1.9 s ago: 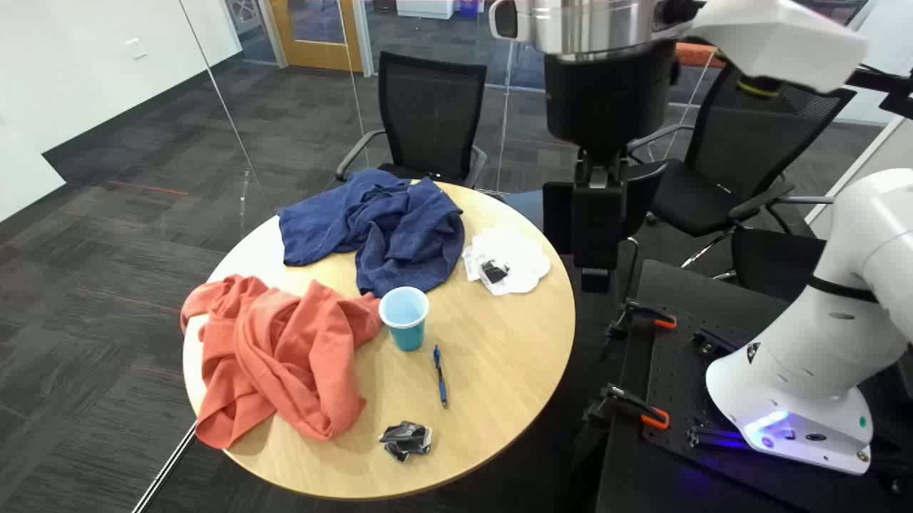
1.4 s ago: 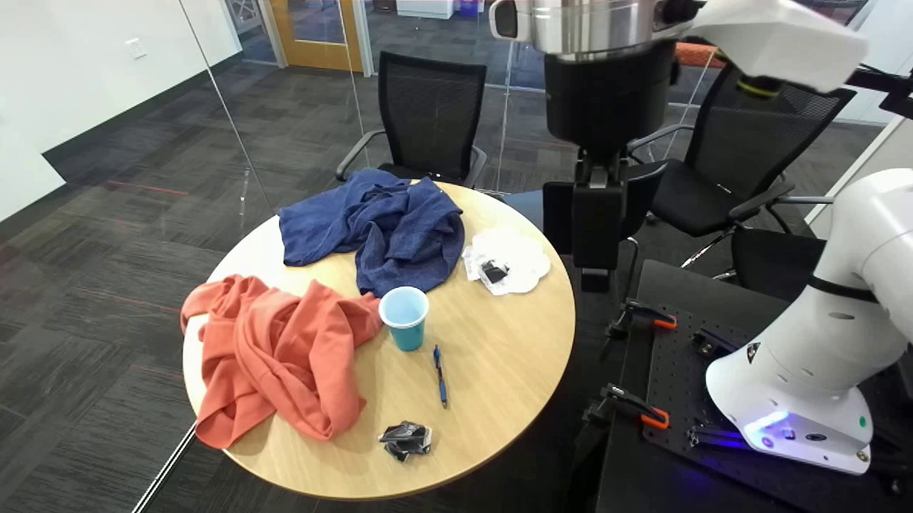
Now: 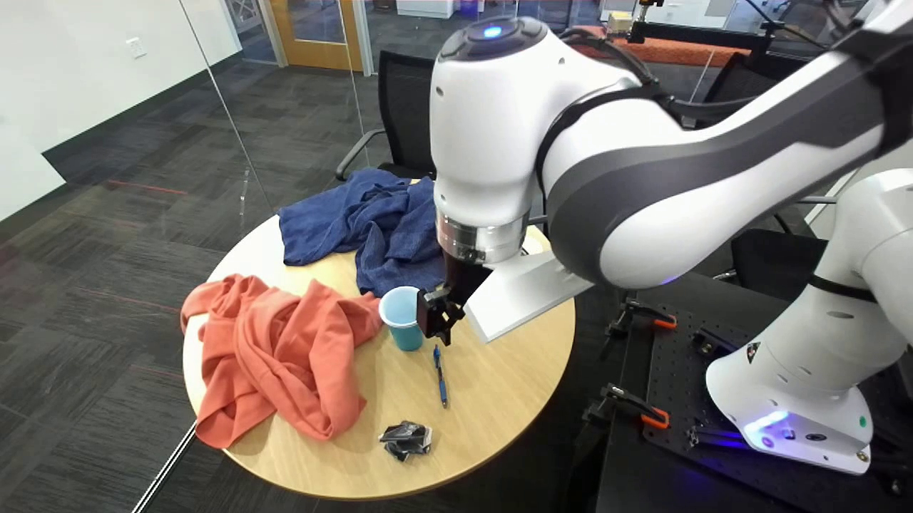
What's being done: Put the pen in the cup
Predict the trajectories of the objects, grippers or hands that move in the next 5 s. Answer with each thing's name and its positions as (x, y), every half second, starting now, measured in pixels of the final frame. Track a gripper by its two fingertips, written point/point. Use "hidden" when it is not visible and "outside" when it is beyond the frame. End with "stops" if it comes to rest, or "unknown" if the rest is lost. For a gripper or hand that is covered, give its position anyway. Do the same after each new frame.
gripper: (499, 308)/(445, 337) (480, 327)/(428, 345) (468, 333)/(419, 348) (468, 331)/(420, 345) (462, 340)/(417, 352) (459, 347)/(417, 359) (456, 353)/(415, 364) (457, 358)/(416, 368) (450, 365)/(427, 370) (440, 368)/(434, 370) (427, 372)/(420, 374)

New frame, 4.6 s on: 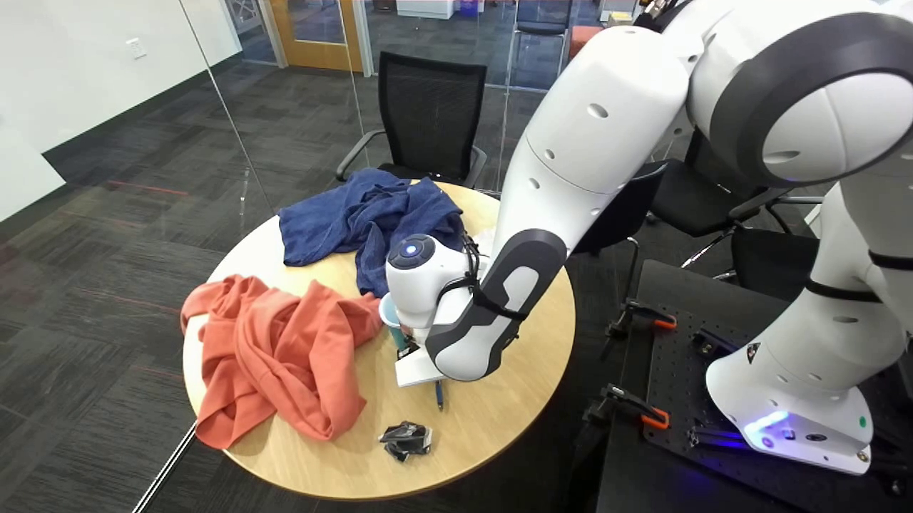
blue pen: (438, 379) (427, 364) (415, 349) hidden hidden hidden hidden hidden hidden hidden hidden
gripper: (438, 369)/(432, 371) (425, 372)/(418, 373) (415, 339)/(408, 341) (405, 306)/(397, 307) (404, 285)/(396, 286) (406, 265)/(399, 266) (402, 268)/(395, 269) (394, 273)/(387, 274) (406, 265)/(399, 265) (409, 273)/(402, 273) (403, 287)/(396, 287)

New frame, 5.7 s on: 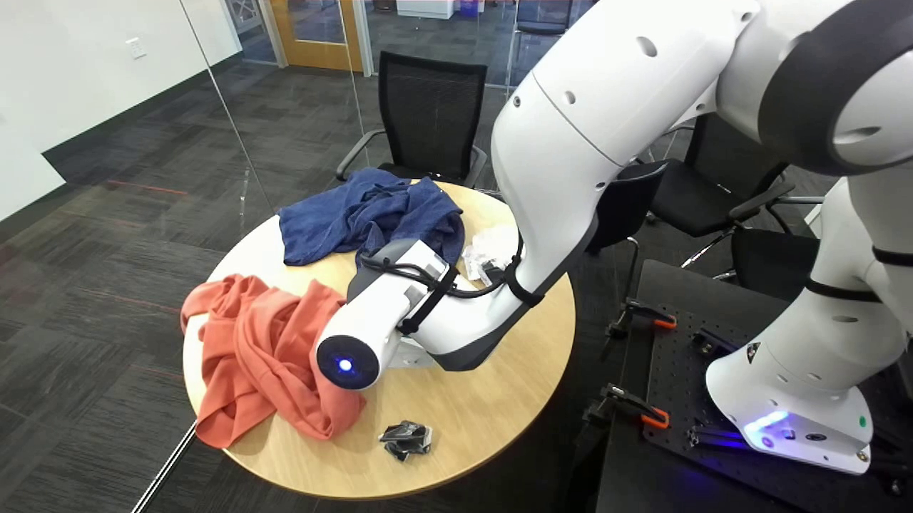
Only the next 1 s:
gripper: (417, 279)/(381, 280) (420, 261)/(374, 258) (421, 253)/(374, 250)

